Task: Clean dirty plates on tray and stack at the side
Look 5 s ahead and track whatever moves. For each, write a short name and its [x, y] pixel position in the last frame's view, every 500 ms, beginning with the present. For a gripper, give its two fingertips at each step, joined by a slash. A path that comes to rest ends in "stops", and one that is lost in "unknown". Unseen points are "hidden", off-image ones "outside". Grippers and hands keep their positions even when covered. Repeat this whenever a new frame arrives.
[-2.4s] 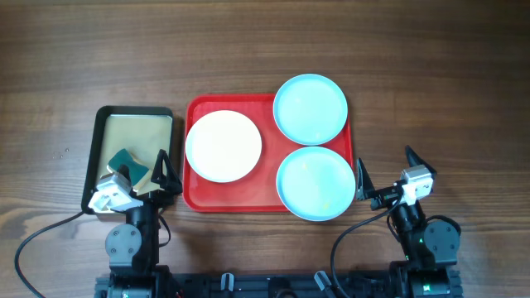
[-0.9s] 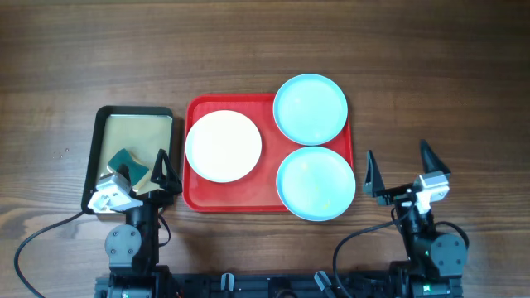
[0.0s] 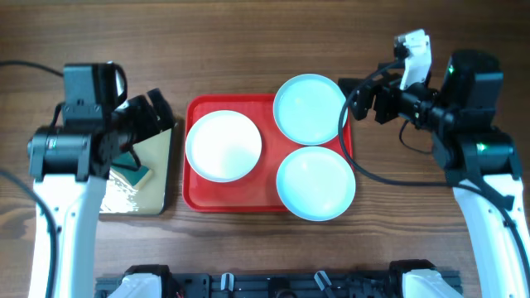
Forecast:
green and yellow sponge: [129, 169] [129, 169] [129, 169] [129, 169] [129, 169] [129, 169] [129, 169] [129, 169] [132, 171] [137, 146] [168, 136]
robot's left gripper: [122, 128]/[166, 109] [142, 130]/[183, 112] [123, 131]/[161, 106] [124, 129]/[161, 105] [123, 137]/[162, 113] [132, 143]/[158, 126] [127, 176]/[134, 167] [122, 166]/[128, 159] [130, 176]/[137, 168] [132, 172]/[132, 172] [184, 120]/[184, 120]
robot's right gripper: [340, 82]/[377, 67] [270, 117]/[303, 113] [261, 135]/[270, 135] [257, 143]/[257, 143] [259, 139]/[269, 138] [259, 139]/[259, 139] stops

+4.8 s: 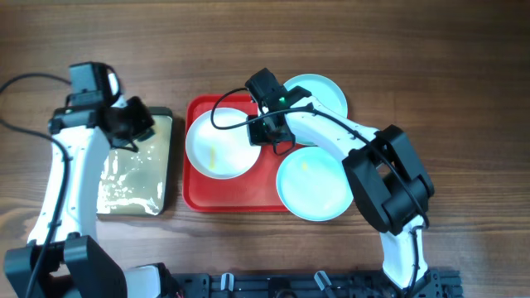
white plate: [223, 143] [224, 147] [224, 153] [222, 140] [221, 147] [222, 143] [220, 150] [219, 152] [219, 151] [229, 137] [241, 119]
green and yellow sponge: [139, 131] [210, 144] [219, 163] [211, 139] [215, 149] [228, 138] [223, 154] [206, 130] [183, 102] [166, 104] [152, 112]
robot's left gripper: [145, 123]/[145, 123] [213, 136]/[213, 136] [225, 167]/[225, 167] [206, 133]/[206, 133] [229, 156]/[229, 156] [218, 127]/[218, 127] [239, 168]/[239, 168] [194, 142]/[194, 142] [178, 90]/[178, 89] [174, 100]/[174, 100] [153, 110]/[154, 110]
robot's right gripper: [259, 139]/[259, 139] [258, 139]/[259, 139] [256, 143]/[257, 143] [256, 141]/[256, 141] [255, 142]/[255, 142] [255, 142]/[256, 142] [255, 144]/[255, 144] [253, 145]/[254, 145] [250, 150]/[259, 150] [254, 153]/[254, 153] [280, 108]/[280, 108]

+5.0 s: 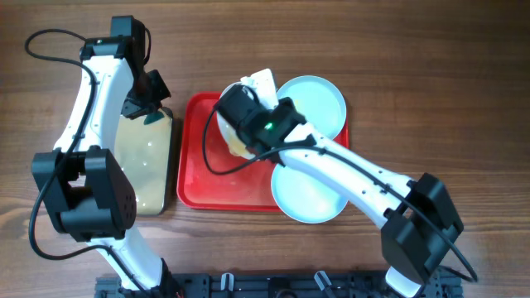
white plate: [241, 119] [252, 101] [241, 126] [230, 151] [223, 149] [224, 137] [227, 133] stops
green and yellow sponge: [152, 112] [153, 110] [154, 110] [155, 109] [159, 109] [191, 123] [220, 137] [220, 133] [211, 126] [211, 132] [211, 137]
robot's left gripper: [153, 110]/[154, 110] [156, 107]/[157, 107] [157, 107]/[157, 107] [158, 106]/[158, 106] [159, 105]/[159, 105] [197, 109]/[197, 109] [226, 133]/[226, 133] [220, 141]/[220, 141] [192, 105]/[192, 105] [206, 113]/[207, 113] [199, 130]/[200, 130]
robot's right gripper: [280, 108]/[280, 108] [273, 100]/[274, 99] [257, 128]/[257, 128] [236, 130]/[256, 117] [245, 134]/[245, 134] [262, 133]/[262, 133] stops

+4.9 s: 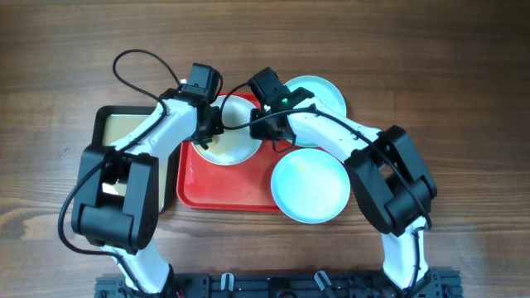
white plate: [226, 130] [227, 130] [227, 130] [234, 121] [248, 97] [255, 96] [302, 109] [401, 104] [402, 114] [402, 125] [402, 132]
green and yellow sponge: [210, 137] [219, 137] [207, 117] [179, 98] [159, 105] [154, 108] [154, 108] [155, 107] [157, 107] stops
robot's left gripper: [202, 130]/[202, 130] [245, 141]/[245, 141] [206, 121]/[206, 121] [154, 103]/[154, 103] [154, 103]/[154, 103] [154, 103]/[154, 103] [154, 103]/[154, 103] [156, 101]/[156, 101] stops
robot's right gripper: [263, 131]/[263, 131] [264, 131]/[264, 131] [264, 132]/[264, 132] [265, 134]/[265, 134] [275, 96]/[275, 96] [273, 98]/[273, 98] [346, 79]/[346, 79] [445, 139]/[445, 139] [407, 123]/[416, 128] [345, 138]/[353, 138] [348, 131]/[348, 131]

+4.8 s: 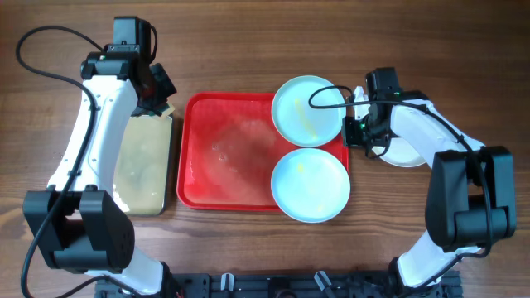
light blue plate: [311, 185] [317, 176] [315, 169] [299, 163] [263, 159] [235, 156] [233, 151] [230, 146] [229, 142] stops
light blue plate: [309, 111] [306, 103] [305, 95] [304, 90] stops
green and yellow sponge: [159, 105] [161, 105] [161, 105] [164, 107] [174, 111] [184, 117] [197, 127] [210, 138] [220, 145] [218, 143] [217, 140]
robot's left gripper: [156, 98]/[156, 98] [158, 98]/[158, 98] [158, 98]/[158, 98] [158, 98]/[158, 98] [160, 98]/[160, 98] [188, 112]/[188, 112] [220, 139]/[220, 139] [243, 157]/[243, 157] [219, 129]/[220, 129] [247, 163]/[247, 163] [204, 148]/[205, 148]
robot's right gripper: [347, 142]/[347, 142] [343, 141]/[353, 141] [349, 166]/[349, 166] [334, 160]/[334, 160] [274, 157]/[282, 157] [268, 148]/[269, 148] [265, 145]/[265, 145] [264, 145]/[264, 145] [264, 145]/[264, 145] [262, 148]/[262, 148] [260, 149]/[260, 149]

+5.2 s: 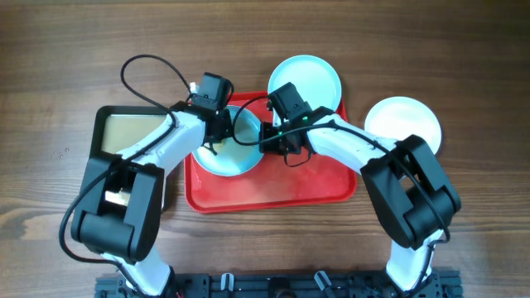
light blue plate: [228, 141] [227, 151] [226, 141] [224, 148] [223, 153] [226, 150] [246, 138] [280, 116] [272, 126] [259, 148] [402, 95]
green and yellow sponge: [216, 139] [231, 165] [219, 137] [210, 146] [202, 143] [198, 104] [188, 102] stops
robot's left gripper: [215, 129]/[215, 129] [235, 169]/[236, 169] [216, 132]/[216, 132] [245, 149]/[245, 149] [194, 147]/[194, 147] [191, 97]/[191, 96] stops
robot's right gripper: [262, 147]/[263, 147] [262, 147]/[262, 147] [260, 147]/[261, 147] [260, 147]/[260, 147] [258, 149]/[258, 149] [258, 147]/[260, 147] [289, 125]/[289, 125] [313, 116]/[313, 116] [306, 116]/[306, 116] [291, 133]/[292, 133] [439, 113]/[439, 113]

